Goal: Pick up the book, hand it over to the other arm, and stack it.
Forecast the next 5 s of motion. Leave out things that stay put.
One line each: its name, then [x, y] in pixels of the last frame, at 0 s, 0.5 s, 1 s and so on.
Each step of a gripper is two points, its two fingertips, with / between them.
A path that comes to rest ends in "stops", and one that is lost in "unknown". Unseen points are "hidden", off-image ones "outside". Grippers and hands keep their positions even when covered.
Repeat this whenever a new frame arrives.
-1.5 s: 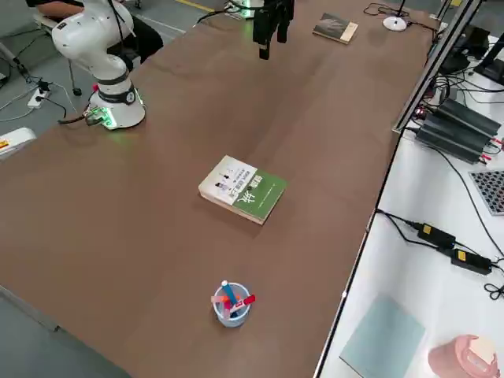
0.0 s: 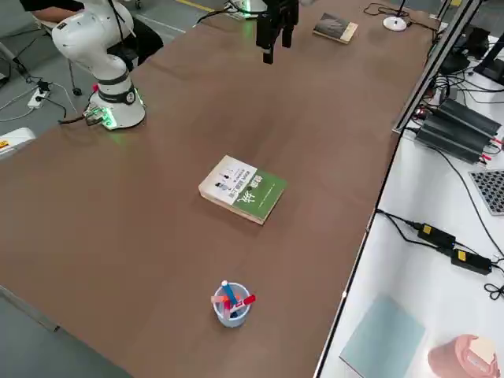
robot's left gripper: outside outside outside outside/[358, 2] [348, 4]/[353, 8] [344, 10]/[348, 15] [342, 11]/[346, 16] [343, 12]/[346, 17] stops

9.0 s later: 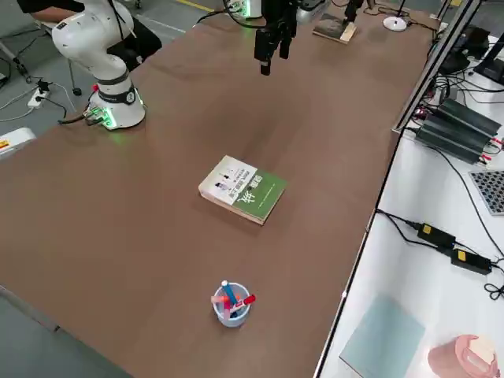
dark book with tan strip: [335, 28] [335, 28] [335, 28] [335, 28] [336, 27] [341, 23] [346, 18] [350, 11] [351, 6] stops
robot's left gripper: [345, 23]/[347, 27] [345, 25]/[346, 27] [346, 26]/[346, 27] [346, 25]/[347, 26] [348, 25]/[348, 25] [353, 22]/[353, 22] [357, 13]/[357, 13] [362, 2]/[362, 2] outside outside outside

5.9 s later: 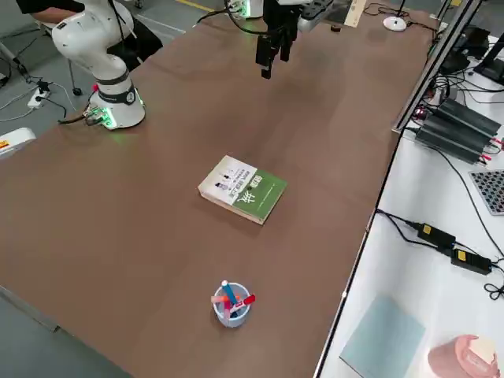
dark book with tan strip: [341, 7] [337, 11] [332, 15] [328, 18] [326, 18] [324, 20] [322, 23] [320, 24] [318, 25] [315, 26] [310, 27]
robot's left gripper: outside outside outside [339, 3]/[339, 4] [339, 5]/[339, 6] [336, 7]/[336, 7] [339, 10]/[339, 11] [337, 14]/[337, 14] [337, 15]/[337, 15] [335, 16]/[335, 16] [329, 18]/[329, 18]
robot's right gripper: [267, 76]/[284, 60] [267, 76]/[284, 60] [268, 74]/[285, 57] [267, 74]/[284, 56] [269, 65]/[287, 44] [274, 53]/[294, 27] [280, 50]/[300, 19] [290, 63]/[308, 32] [294, 73]/[312, 46] [289, 65]/[306, 39] [291, 64]/[304, 36]

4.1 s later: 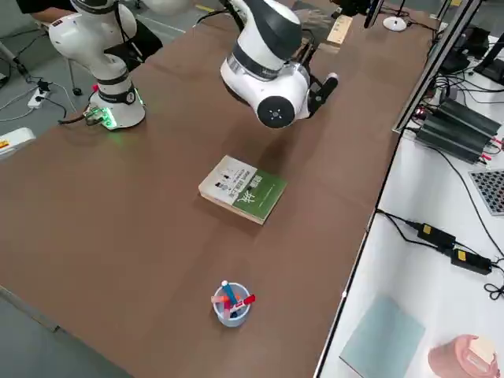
dark book with tan strip: [318, 25] [314, 26] [310, 27] [307, 27] [305, 28] [304, 29] stops
robot's left gripper: [337, 15]/[337, 15] [335, 16]/[334, 16] [328, 18]/[327, 18] [326, 19]/[326, 19] stops
robot's right gripper: [293, 72]/[311, 45] [289, 64]/[306, 38] [291, 65]/[303, 37] [292, 71]/[304, 44] [289, 76]/[302, 53] [291, 75]/[304, 52] [294, 70]/[306, 48] [290, 68]/[302, 46] [285, 62]/[296, 40] [283, 62]/[293, 40] [286, 58]/[296, 36]

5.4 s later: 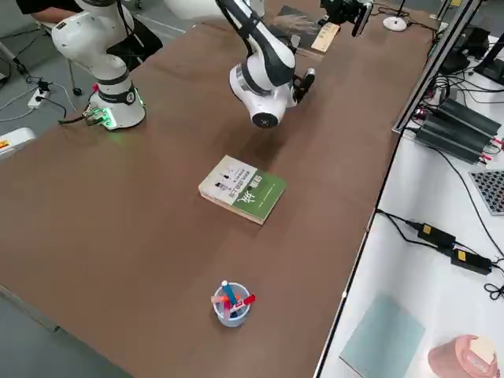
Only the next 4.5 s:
dark book with tan strip: [302, 31] [302, 32] [302, 32] [302, 32] [301, 33] [299, 35] [294, 41] [289, 47] [276, 71] [263, 94]
robot's left gripper: [324, 22]/[324, 22] [324, 22]/[324, 22] [324, 22]/[324, 22] [324, 22]/[324, 23] [324, 23]/[324, 24] [326, 19]/[324, 27] [332, 11]/[325, 31] [339, 12]/[337, 30] [336, 20]/[339, 35] [335, 26]/[343, 35]
robot's right gripper: [285, 57]/[295, 36] [287, 51]/[297, 30] [288, 49]/[298, 28] [290, 43]/[297, 28] [293, 37]/[294, 33] [291, 38]/[293, 35] [290, 42]/[292, 38] [279, 50]/[281, 46] [267, 65]/[268, 61] [254, 92]/[256, 88]

